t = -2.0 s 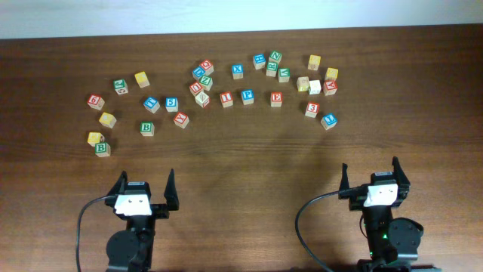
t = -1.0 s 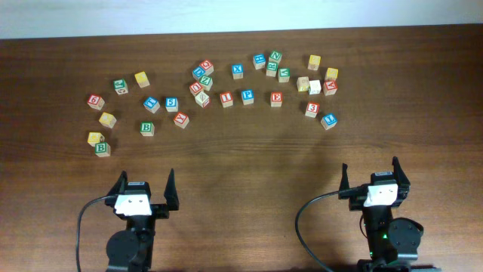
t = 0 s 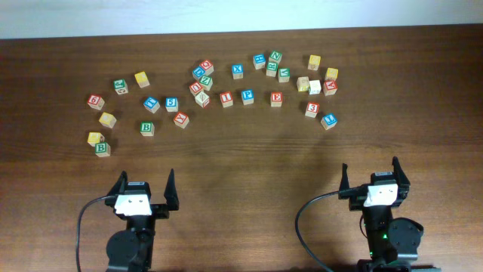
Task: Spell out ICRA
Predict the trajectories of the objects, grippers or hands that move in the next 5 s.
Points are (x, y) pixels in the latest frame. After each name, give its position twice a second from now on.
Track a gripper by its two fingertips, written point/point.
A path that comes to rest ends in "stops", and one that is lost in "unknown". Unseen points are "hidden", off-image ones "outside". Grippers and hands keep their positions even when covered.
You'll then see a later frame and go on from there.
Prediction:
robot's left gripper: (125, 173)/(166, 171) (125, 173)/(166, 171) (125, 173)/(166, 171) (125, 173)/(166, 171) (125, 173)/(166, 171) (125, 173)/(166, 171) (125, 173)/(166, 171) (138, 167)/(179, 172) (130, 153)/(177, 167) (124, 82)/(175, 93) (141, 52)/(172, 57)

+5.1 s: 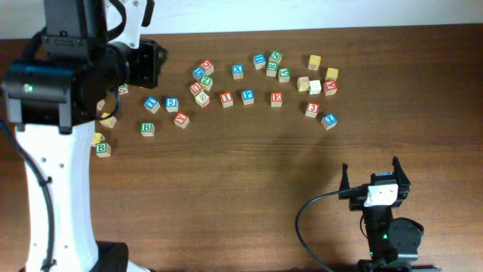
robot's left gripper: (148, 53)/(155, 54) (123, 66)/(123, 66) (141, 77)/(143, 77) (141, 86)/(154, 82) (133, 87)/(173, 77) (137, 85)/(170, 77) (160, 94)/(160, 94) (155, 94)/(155, 94) (152, 99)/(153, 98) (155, 103)/(162, 101) (159, 103)/(183, 97)

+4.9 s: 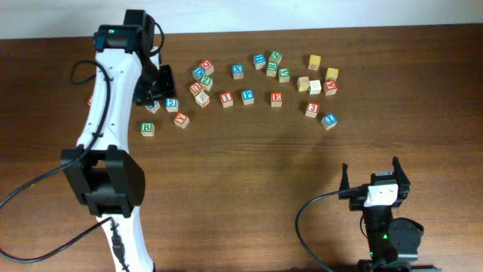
robot's left gripper: (155, 103)/(175, 98) (167, 103)/(197, 96) (170, 106)/(204, 100) (187, 105)/(187, 105) (217, 103)/(217, 103) (203, 92)/(228, 88) (205, 96)/(230, 90) (217, 80)/(222, 79) (212, 94)/(230, 90) (215, 99)/(229, 96) (218, 98)/(228, 96)

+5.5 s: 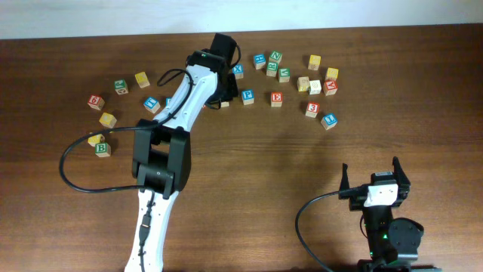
red letter I block: (224, 99) (211, 102) (198, 106) (190, 125) (185, 165) (184, 174) (182, 176) (178, 173) stops
robot's left gripper: (220, 98)/(226, 96) (212, 99)/(219, 99) (195, 103)/(202, 103) (185, 122)/(194, 122) (180, 163)/(187, 163) (179, 175)/(185, 175) (177, 175)/(185, 174) (170, 173)/(178, 171) (173, 168)/(182, 167) (157, 165)/(176, 163) (166, 173)/(180, 171)

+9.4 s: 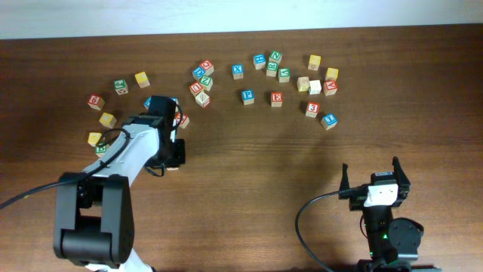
robot's left gripper: (166, 164)/(173, 163) (162, 157)/(169, 157) (160, 158)/(169, 158) (159, 161)/(169, 161) (151, 159)/(177, 159) (143, 113)/(159, 111) (150, 108)/(154, 108) (152, 109)/(152, 109) (152, 109)/(152, 109) (134, 109)/(170, 101) (121, 84)/(148, 79)

